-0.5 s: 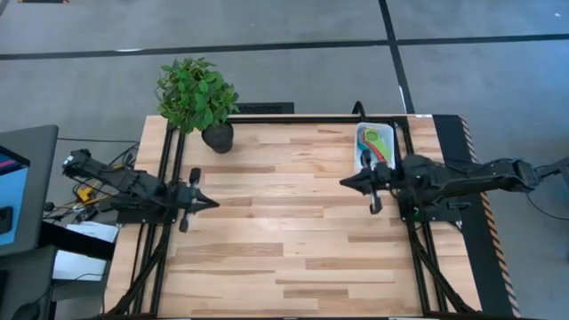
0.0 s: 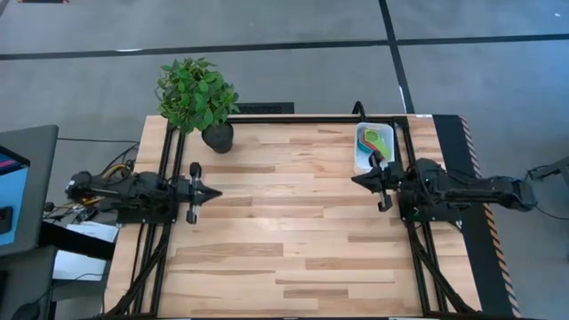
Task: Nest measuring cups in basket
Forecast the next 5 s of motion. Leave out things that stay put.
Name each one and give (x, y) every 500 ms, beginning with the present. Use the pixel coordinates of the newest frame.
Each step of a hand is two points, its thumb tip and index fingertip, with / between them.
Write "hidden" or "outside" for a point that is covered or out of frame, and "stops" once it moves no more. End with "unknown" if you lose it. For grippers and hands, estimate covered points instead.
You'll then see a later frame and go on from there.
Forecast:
human hand: outside outside outside outside outside outside outside outside (3, 316)/(21, 304) (11, 312)/(26, 310) (19, 308)/(30, 316)

